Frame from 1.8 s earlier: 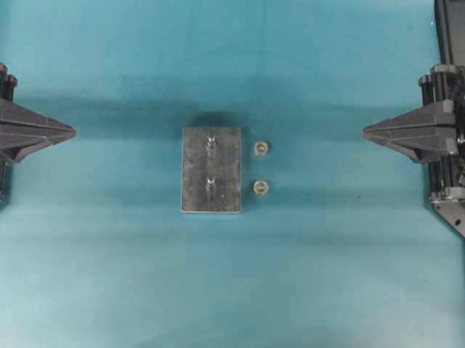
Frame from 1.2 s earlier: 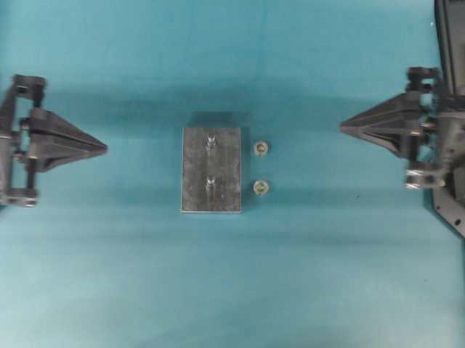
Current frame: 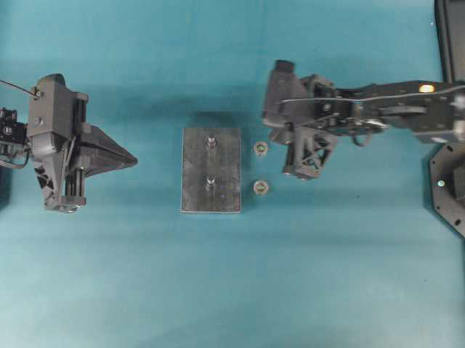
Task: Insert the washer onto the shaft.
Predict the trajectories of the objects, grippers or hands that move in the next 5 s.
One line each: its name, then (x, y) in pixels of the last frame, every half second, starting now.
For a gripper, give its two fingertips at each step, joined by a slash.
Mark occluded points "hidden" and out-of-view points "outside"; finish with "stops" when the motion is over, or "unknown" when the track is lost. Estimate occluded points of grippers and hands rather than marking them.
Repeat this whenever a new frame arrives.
metal washer: (261, 148) (261, 148) (261, 148) (262, 148) (263, 147) (242, 141) (214, 134) (211, 136) (211, 138) stops
robot's right gripper: (276, 137)/(276, 135) (263, 159)/(269, 124) (261, 166)/(266, 133) (259, 164)/(263, 138) (263, 159)/(264, 145) (247, 144)/(249, 129) (215, 138)/(216, 123) (212, 141)/(213, 125) (212, 144)/(213, 129) (211, 165)/(212, 131) (209, 143)/(212, 112)

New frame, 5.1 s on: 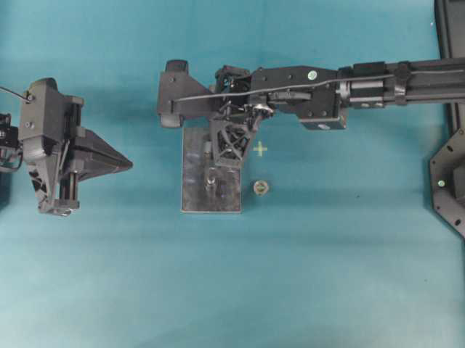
metal washer: (261, 187) (261, 187) (261, 187) (261, 187) (261, 187) (261, 187) (263, 186) (233, 177) (213, 175) (211, 179) (211, 179)
robot's right gripper: (210, 143)/(213, 114) (219, 164)/(220, 138) (257, 163)/(259, 136) (261, 199)/(263, 172) (260, 200)/(262, 174) (261, 200)/(263, 176) (263, 196)/(264, 181) (237, 183)/(239, 166) (215, 182)/(216, 166) stops

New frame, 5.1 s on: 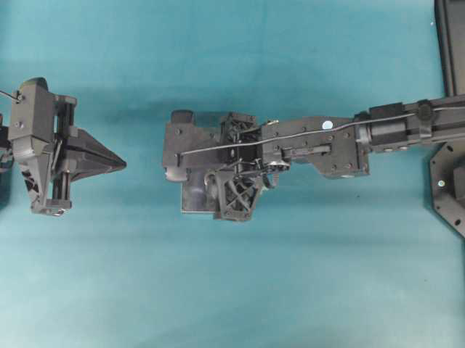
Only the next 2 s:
robot's left gripper: (122, 158)/(122, 160) (122, 158)/(122, 160) (117, 156)/(117, 158) (112, 157)/(112, 159) (110, 156)/(110, 158)
robot's right gripper: (215, 186)/(216, 169) (217, 214)/(219, 179) (202, 189)/(206, 159) (210, 200)/(212, 169) (221, 179)/(226, 147)

